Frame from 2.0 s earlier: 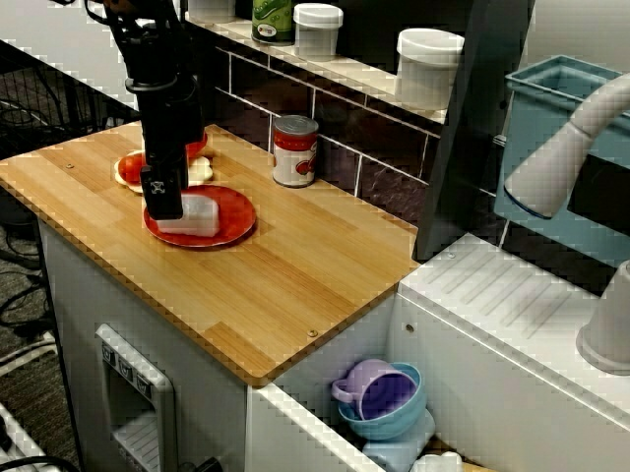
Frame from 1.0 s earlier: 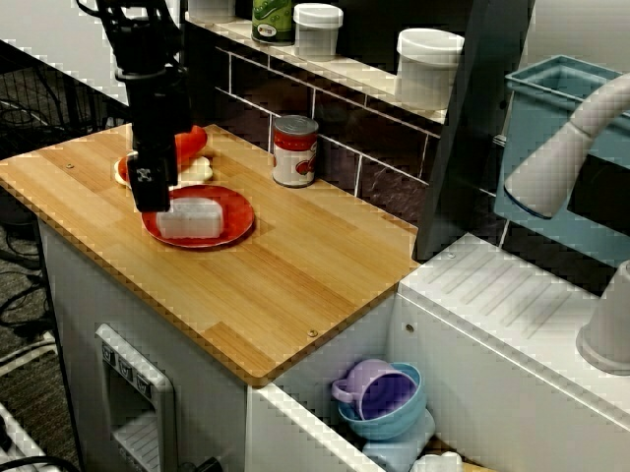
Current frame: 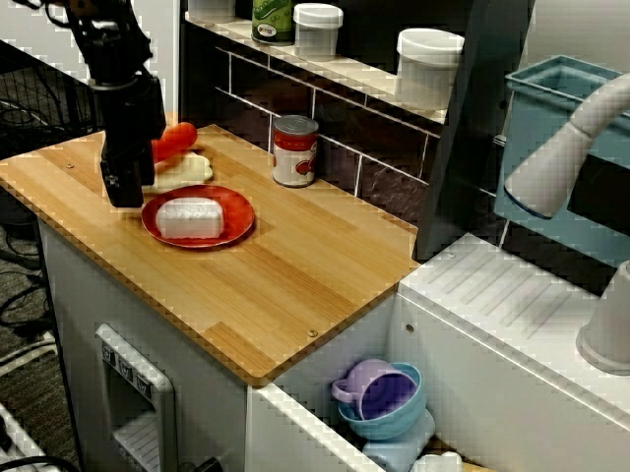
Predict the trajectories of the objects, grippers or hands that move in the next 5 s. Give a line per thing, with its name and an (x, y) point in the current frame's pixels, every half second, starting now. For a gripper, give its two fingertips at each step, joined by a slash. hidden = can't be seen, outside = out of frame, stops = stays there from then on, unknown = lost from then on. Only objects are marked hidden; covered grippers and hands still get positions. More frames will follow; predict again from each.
red plate: (198, 216) (200, 217) (209, 219) (224, 247) (227, 272) stops
red and white toy steak: (189, 218) (189, 218) (189, 217) (204, 240) (206, 264) stops
red toy sausage: (154, 151) (164, 153) (169, 147) (176, 147) (182, 147) (172, 146) stops
cream scalloped plate: (162, 171) (164, 171) (174, 163) stops
black robot gripper: (126, 205)/(142, 183) (136, 207)/(145, 197) (161, 199)/(167, 189) (201, 214)/(204, 204) (211, 232)/(215, 220) (203, 231)/(208, 220) (183, 221)/(189, 212) (157, 221)/(166, 211) (126, 229)/(141, 214) (101, 246)/(132, 218) (98, 263)/(135, 232)

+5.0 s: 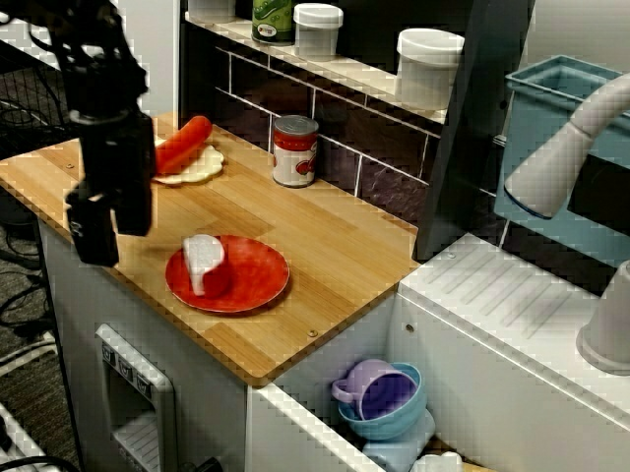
red plate: (227, 273) (227, 271) (226, 262) (236, 254) (286, 256) (296, 266) (301, 272) (301, 272) (301, 272) (303, 274) (310, 280)
red and white toy steak: (206, 265) (206, 263) (208, 257) (218, 252) (259, 256) (277, 260) (287, 263) (287, 263) (287, 263) (289, 264) (297, 268)
black robot gripper: (98, 263)/(135, 232) (142, 278)/(162, 265) (154, 282)/(172, 269) (173, 284)/(189, 272) (220, 278)/(231, 267) (240, 262)/(249, 251) (242, 250)/(249, 240) (218, 246)/(224, 237) (224, 241)/(231, 232) (242, 247)/(248, 238) (253, 253)/(259, 244)

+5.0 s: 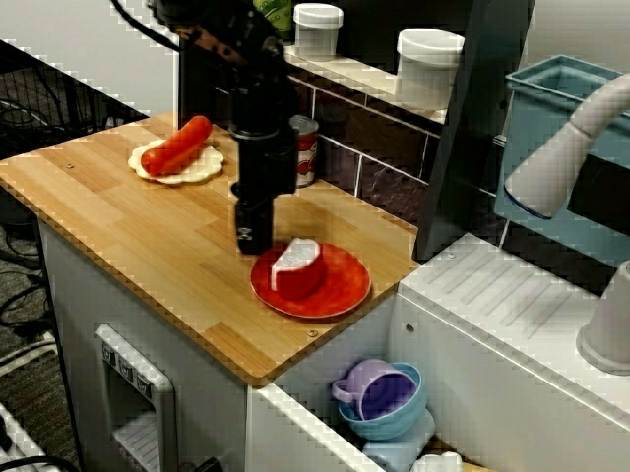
red plate: (310, 280) (344, 324) (358, 429) (365, 434) stops
red and white toy steak: (297, 268) (333, 288) hidden hidden hidden hidden hidden hidden hidden hidden hidden
black robot gripper: (253, 253)/(259, 244) (315, 272)/(319, 262) (372, 299)/(376, 288) (329, 264)/(334, 254) (285, 241)/(283, 227) (241, 221)/(230, 203) (197, 201)/(177, 179) (178, 183)/(152, 159) (177, 167)/(146, 142) (175, 153)/(141, 129) (177, 148)/(138, 130)

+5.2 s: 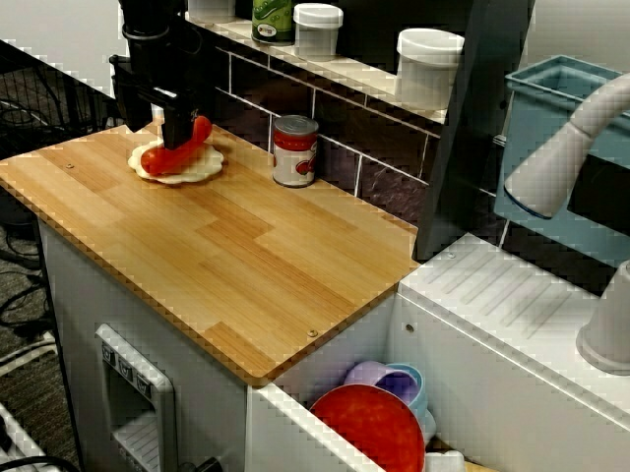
red toy sausage: (176, 147) (176, 147) (176, 147) (176, 147) (176, 147) (175, 147) (160, 152) (142, 154) (145, 157) (143, 156) (141, 154)
black robot gripper: (177, 147)/(137, 130) (181, 151)/(139, 137) (184, 156)/(142, 143) (183, 158)/(147, 145) (180, 159)/(153, 147) (177, 160)/(153, 147) (166, 146)/(144, 136) (168, 136)/(149, 127) (170, 134)/(144, 121) (164, 139)/(137, 122) (158, 144)/(130, 123)

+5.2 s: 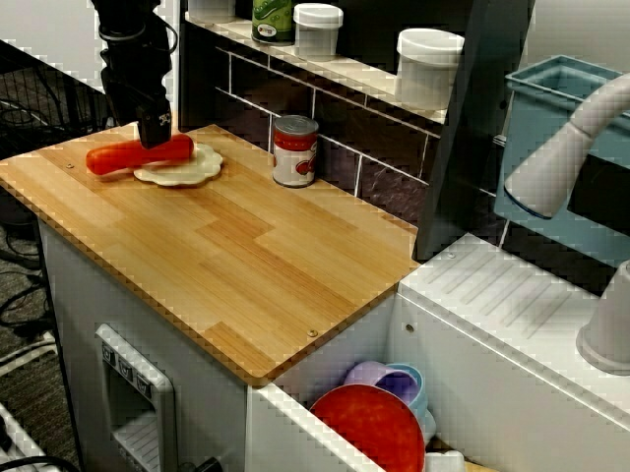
red toy sausage: (140, 153) (140, 153) (139, 155) (137, 158) (140, 152) (151, 144) (189, 136) (217, 135) (240, 139) (250, 174) (260, 209)
black robot gripper: (156, 146)/(127, 123) (156, 158)/(127, 134) (156, 167)/(128, 143) (153, 172)/(131, 150) (156, 167)/(134, 147) (165, 159)/(144, 140) (200, 153)/(182, 134) (225, 154)/(209, 134) (243, 159)/(229, 137) (253, 196)/(243, 172) (263, 232)/(256, 208)

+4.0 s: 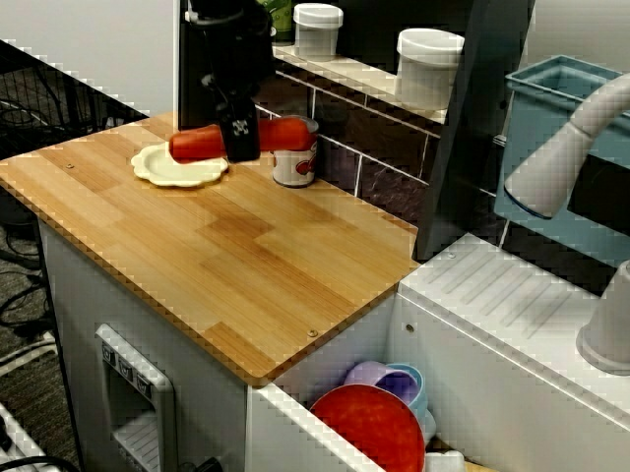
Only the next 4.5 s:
red toy sausage: (240, 139) (250, 174) (260, 209) (271, 244) (268, 260) (265, 258) (266, 269) (265, 262) (265, 261) (266, 271)
black robot gripper: (243, 159)/(229, 137) (253, 196)/(243, 172) (263, 232)/(256, 208) (273, 269)/(270, 244) (269, 281)/(269, 255) (258, 261)/(258, 234) (235, 224)/(231, 200) (209, 191)/(200, 171) (189, 174)/(180, 157) (178, 168)/(168, 151)

